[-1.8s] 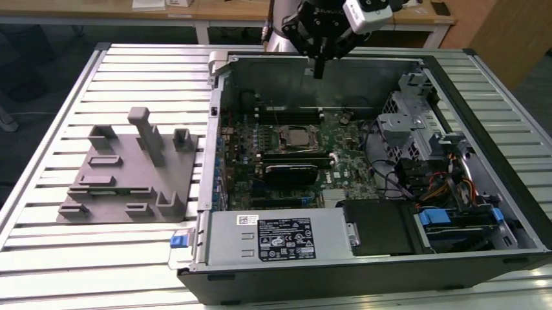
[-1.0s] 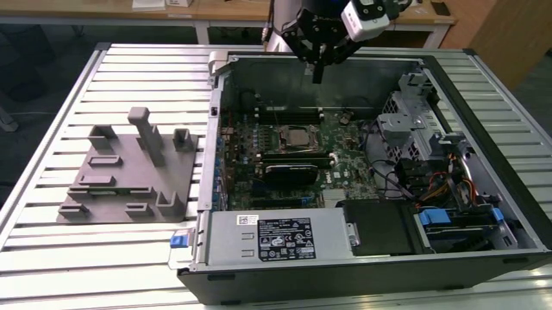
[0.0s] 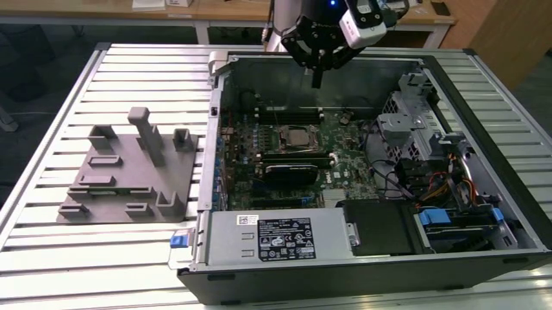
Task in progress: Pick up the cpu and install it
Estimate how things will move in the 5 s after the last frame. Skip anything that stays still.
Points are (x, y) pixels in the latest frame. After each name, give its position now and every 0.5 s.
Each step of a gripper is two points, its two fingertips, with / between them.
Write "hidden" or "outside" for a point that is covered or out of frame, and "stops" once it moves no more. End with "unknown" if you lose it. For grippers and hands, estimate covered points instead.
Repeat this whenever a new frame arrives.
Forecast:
gripper: (315, 91)/(315, 91) (315, 93)/(314, 93) (314, 95)/(314, 95) (314, 97)/(313, 97) (313, 99)/(313, 99) (313, 101)/(313, 101) (312, 103)/(312, 103) (312, 105)/(312, 105) (311, 107)/(311, 107) (311, 110)/(311, 110) (310, 112)/(310, 112)

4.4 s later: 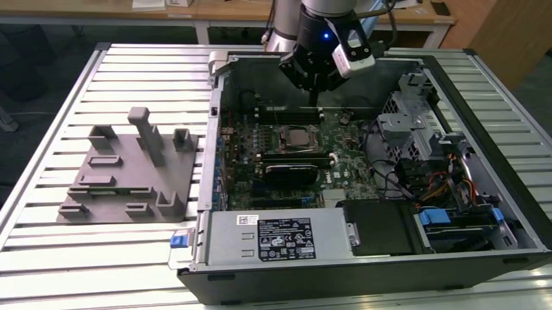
gripper: (311, 109)/(311, 109) (311, 112)/(310, 112) (310, 113)/(310, 113) (310, 114)/(310, 114) (310, 114)/(310, 114) (310, 115)/(309, 115) (309, 116)/(309, 116) (308, 118)/(308, 118) (305, 121)/(305, 121) (302, 123)/(302, 123) (300, 126)/(299, 126)

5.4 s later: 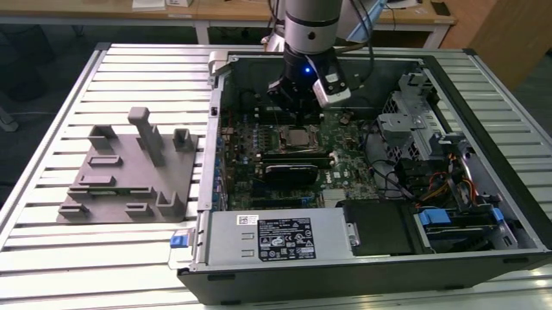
gripper: (298, 128)/(298, 128) (296, 130)/(296, 130) (295, 132)/(295, 132) (294, 134)/(294, 134) (294, 135)/(293, 135) (292, 136)/(291, 136) (290, 138)/(289, 138) (287, 140)/(287, 140) stops

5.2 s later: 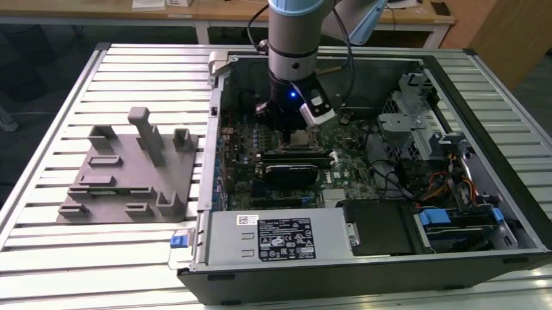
gripper: (285, 143)/(285, 143) (286, 143)/(285, 143) (286, 143)/(286, 143) (286, 142)/(286, 142) (287, 139)/(286, 139) (287, 135)/(287, 135) (288, 134)/(288, 134) (295, 133)/(295, 133) (299, 133)/(299, 133) stops

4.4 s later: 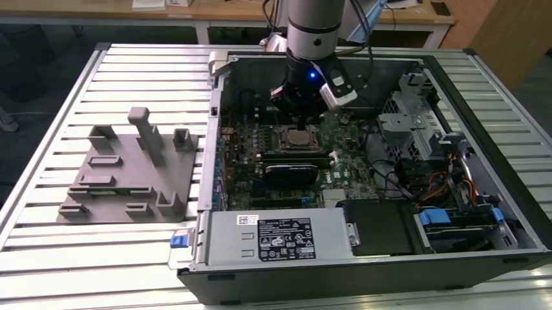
gripper: (300, 131)/(299, 131) (300, 131)/(299, 131) (300, 131)/(299, 131) (300, 131)/(299, 131) (296, 132)/(296, 132) (288, 132)/(288, 132) (277, 132)/(277, 132) (273, 130)/(273, 130) (273, 126)/(273, 126) (269, 123)/(269, 123) (267, 117)/(267, 117)

